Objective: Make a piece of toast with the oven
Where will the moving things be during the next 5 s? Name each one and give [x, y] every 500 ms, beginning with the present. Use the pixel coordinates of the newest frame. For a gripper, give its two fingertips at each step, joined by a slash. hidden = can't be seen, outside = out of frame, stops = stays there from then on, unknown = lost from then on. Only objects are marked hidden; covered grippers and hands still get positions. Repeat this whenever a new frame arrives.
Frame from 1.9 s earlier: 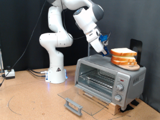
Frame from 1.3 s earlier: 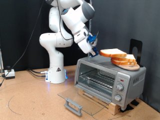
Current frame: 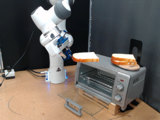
slice of bread: [85, 57] [80, 68] [78, 74] [84, 76] [91, 76] [94, 77] [93, 79] [95, 79] [99, 77] [102, 76] [102, 77]
spatula with blue grip block: [70, 55] [64, 64] [63, 71] [68, 73] [75, 74] [79, 73] [77, 74] [78, 74] [83, 73] [87, 72] [85, 73]
gripper: [66, 57]/[69, 54] [60, 65]/[63, 62] [60, 73]/[62, 69] [66, 75]/[67, 71] [73, 75]/[73, 71] [78, 74]/[77, 71] [75, 75]/[73, 73] [75, 75]/[73, 73] [83, 74]/[81, 72] [87, 74]/[85, 72] [87, 74]/[85, 71]

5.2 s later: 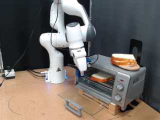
spatula with blue grip block: [83, 73] [75, 73] [71, 71] [72, 63] [76, 52] [84, 45] [91, 44] [97, 47] [101, 53] [103, 55] [103, 55]
gripper: [82, 75]/[81, 72] [74, 75]/[74, 72] [67, 71]/[68, 68] [72, 63]/[72, 60] [74, 49]/[75, 48] [85, 45]/[83, 43] [92, 45]/[88, 43] [98, 47]/[95, 45] [102, 53]/[99, 51] [105, 54]/[101, 50] [104, 46]/[99, 43]

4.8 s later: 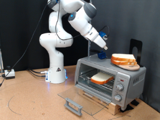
gripper: [106, 48]/[101, 45] [103, 46]/[99, 43] [92, 50]/[92, 45] [81, 51]/[82, 46] [72, 52]/[73, 47] [67, 61]/[74, 52] [61, 66]/[70, 56] [58, 69]/[67, 58] [59, 70]/[66, 58] [52, 85]/[62, 74] [52, 87]/[60, 75]

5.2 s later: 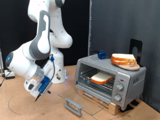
glass oven door with grey handle: [83, 100] [83, 100] [83, 100] [83, 100] [84, 98] [84, 95] [86, 90] [89, 84] [92, 82] [94, 80] [95, 79]
gripper: [50, 92]/[59, 80] [44, 101]/[53, 90] [48, 103]/[55, 91] [55, 100]/[62, 89] [63, 95]/[69, 84] [62, 87]/[67, 75] [66, 80]/[70, 68] [70, 73]/[74, 61] [75, 68]/[79, 56] [76, 69]/[80, 57] [71, 71]/[76, 60]

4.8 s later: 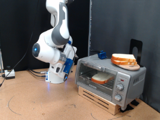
gripper: [72, 71]/[77, 59] [70, 72]/[75, 60] [68, 76]/[72, 64] [72, 72]/[75, 59] [79, 75]/[82, 62] [87, 80]/[88, 65] [94, 92]/[96, 77] [97, 95]/[99, 79] [100, 102]/[102, 86] [102, 103]/[103, 89] [104, 104]/[105, 90]

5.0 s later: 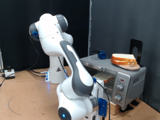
gripper: [104, 104]/[105, 90] [108, 105]/[110, 91] [114, 106]/[116, 92] [116, 106]/[118, 93] [118, 101]/[119, 96] [118, 101]/[119, 96] [118, 102]/[119, 95] [116, 106]/[117, 93] [115, 107]/[117, 93] [115, 102]/[116, 96] [116, 99]/[116, 97]

